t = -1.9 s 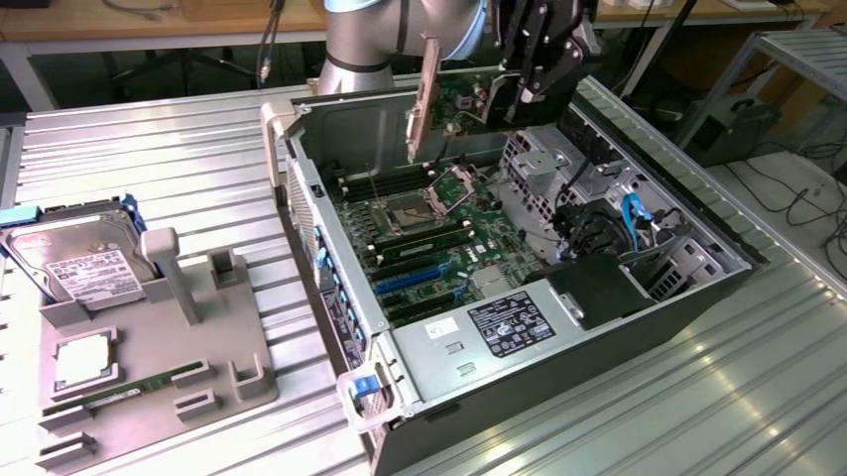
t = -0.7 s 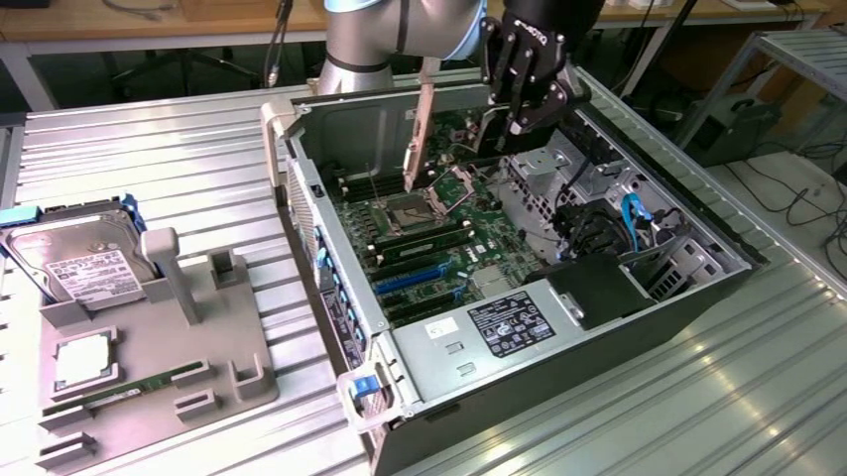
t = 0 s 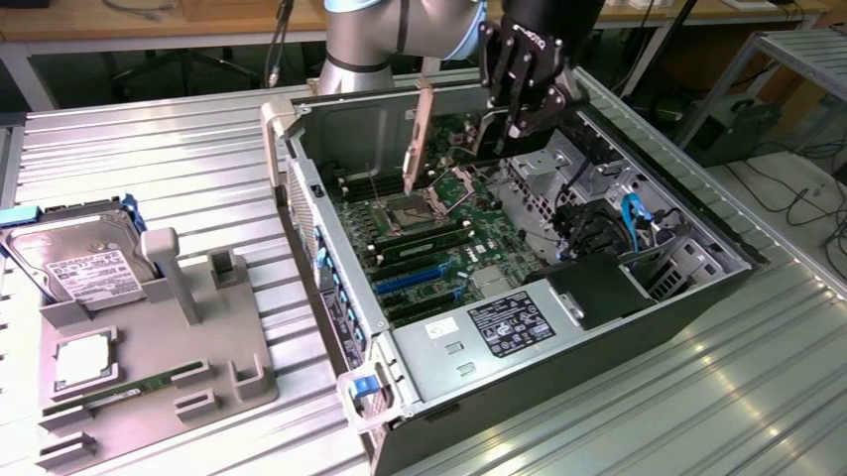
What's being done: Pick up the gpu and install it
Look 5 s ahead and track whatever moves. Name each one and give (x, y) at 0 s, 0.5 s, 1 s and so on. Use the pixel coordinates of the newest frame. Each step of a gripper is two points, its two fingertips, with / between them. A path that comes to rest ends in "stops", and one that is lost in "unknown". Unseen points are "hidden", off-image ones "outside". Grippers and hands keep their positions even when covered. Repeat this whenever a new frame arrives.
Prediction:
green graphics card with black heatsink: (478, 136) (477, 138) (476, 139) (476, 141) (476, 142) (475, 143) (475, 144) (474, 147) (472, 151) (470, 158) (468, 164)
gripper: (494, 138)/(504, 149) (494, 140)/(504, 151) (494, 141)/(503, 152) (493, 142)/(503, 153) (493, 143)/(502, 154) (492, 144)/(502, 156) (491, 147)/(501, 158) (491, 149)/(500, 160) (490, 153)/(499, 165) (487, 160)/(496, 172) (484, 166)/(493, 177)

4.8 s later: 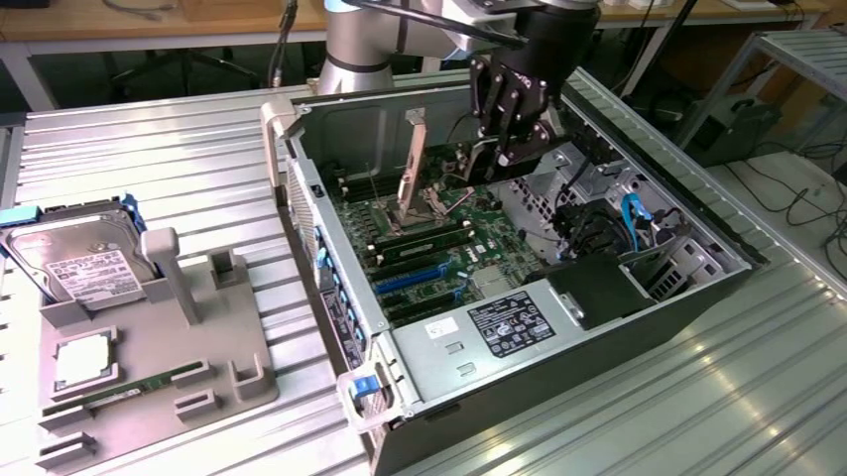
green graphics card with black heatsink: (468, 163) (466, 167) (464, 172) (463, 176) (460, 180) (457, 185) (453, 189) (449, 192) (446, 196) (442, 200) (441, 203)
gripper: (485, 164)/(494, 175) (483, 168)/(492, 179) (482, 172)/(490, 183) (480, 175)/(488, 186) (476, 180)/(485, 191) (473, 184)/(481, 195) (469, 188)/(477, 199) (465, 192)/(473, 204) (461, 197)/(469, 208) (458, 200)/(465, 212) (456, 204)/(464, 215)

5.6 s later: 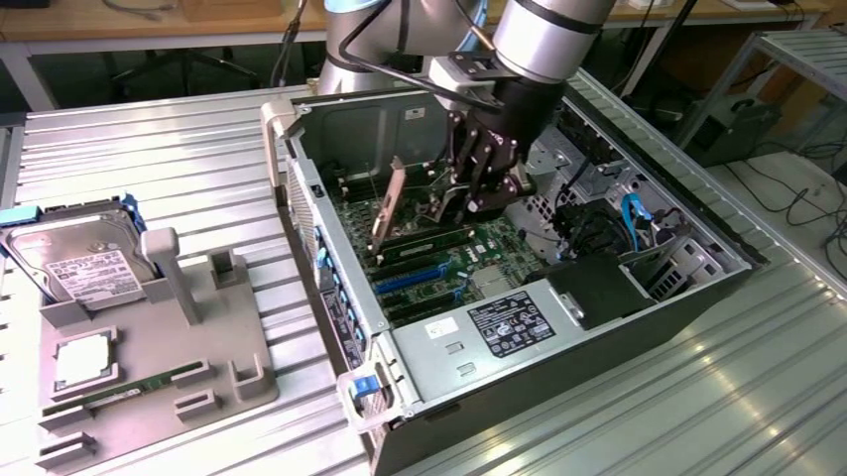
green graphics card with black heatsink: (441, 206) (442, 208) (442, 210) (443, 212) (446, 214) (447, 216) (433, 224) (424, 230) (423, 232) stops
gripper: (456, 208)/(464, 220) (455, 212)/(462, 224) (455, 212)/(462, 223) (458, 209)/(466, 220) (463, 208)/(471, 219) (461, 212)/(468, 223) (450, 220)/(457, 231) (442, 224)/(449, 235) (439, 229)/(446, 240) stops

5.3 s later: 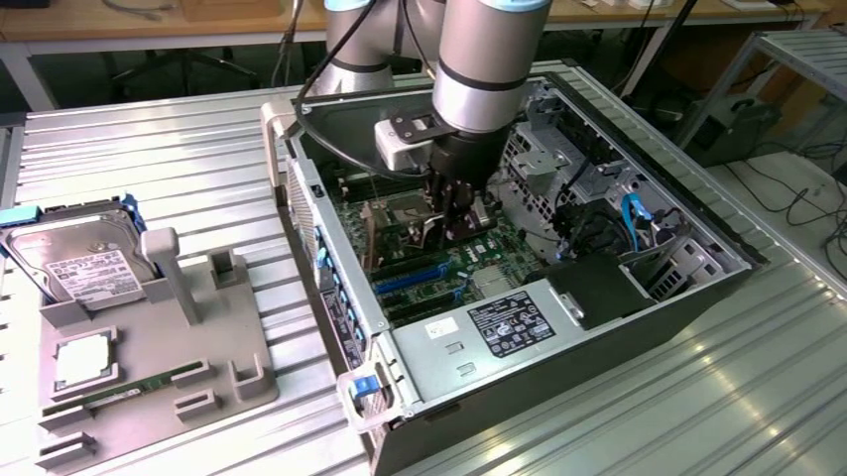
green graphics card with black heatsink: (421, 238) (421, 244) (419, 247) (414, 251) (408, 257) (405, 260) (404, 262) stops
gripper: (441, 233)/(447, 244) (442, 240)/(449, 251) (439, 242)/(445, 253) (436, 245)/(443, 257) (427, 250)/(433, 262) (425, 256)/(431, 267) (423, 257)/(429, 268) (422, 258)/(428, 269) stops

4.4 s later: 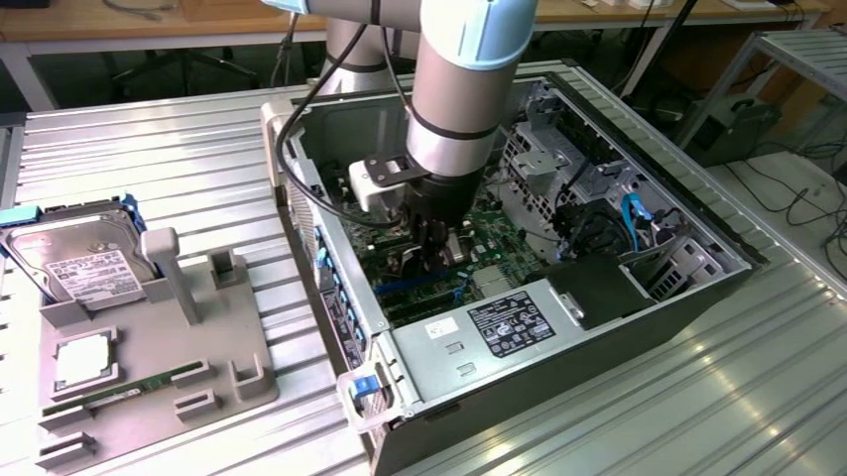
gripper: (419, 261)/(425, 273) (419, 263)/(425, 274) (418, 264)/(424, 275) (418, 263)/(424, 275) (418, 263)/(424, 275) (417, 267)/(423, 279) (417, 268)/(422, 279) (417, 268)/(422, 279) (416, 264)/(424, 280) (420, 252)/(429, 269) (424, 240)/(433, 256)

